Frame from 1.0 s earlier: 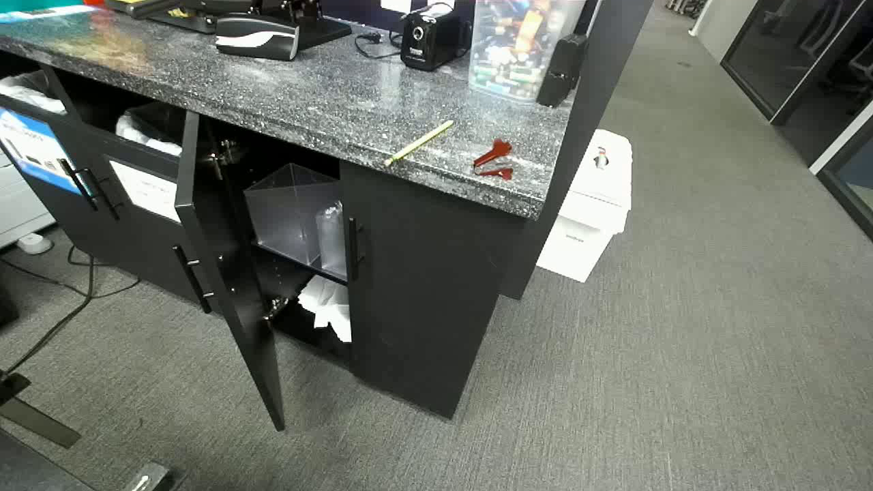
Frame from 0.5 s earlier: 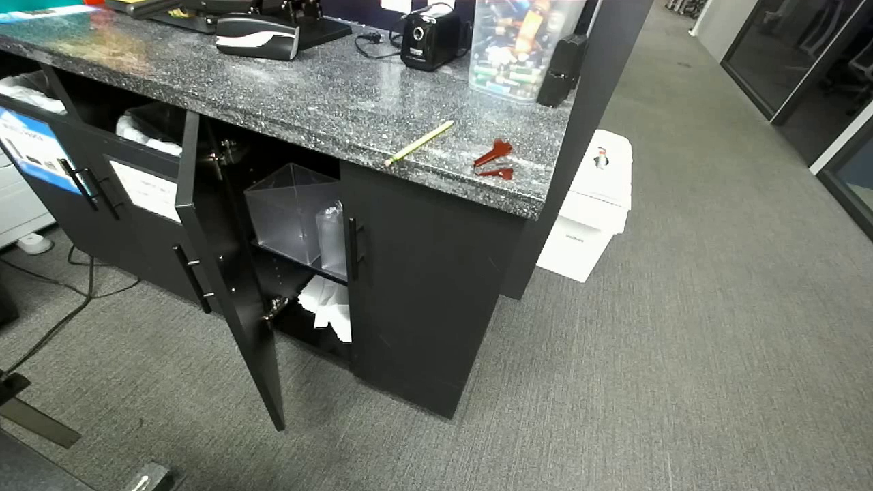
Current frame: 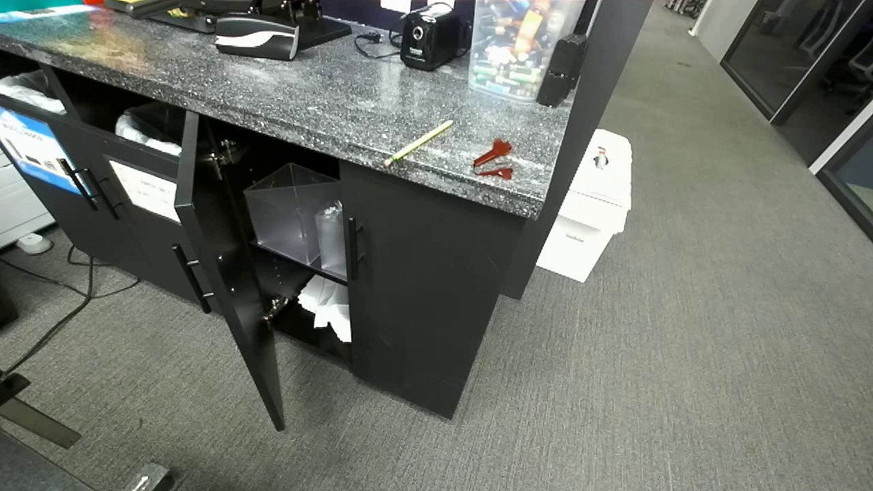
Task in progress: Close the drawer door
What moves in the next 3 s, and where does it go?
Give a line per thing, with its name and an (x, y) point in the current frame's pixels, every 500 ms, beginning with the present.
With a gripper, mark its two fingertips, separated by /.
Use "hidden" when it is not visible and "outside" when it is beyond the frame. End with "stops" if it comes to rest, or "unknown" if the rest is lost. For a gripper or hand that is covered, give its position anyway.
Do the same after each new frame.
black cabinet door with bar handle: (229, 273) (229, 273) (229, 273) (231, 273) (235, 274) (251, 268) (277, 252)
black robot gripper: outside (184, 115)/(138, 89) (183, 184)/(173, 173) (163, 231)/(157, 221) (200, 251)/(193, 242) (245, 235)/(238, 228) (288, 180)/(281, 174)

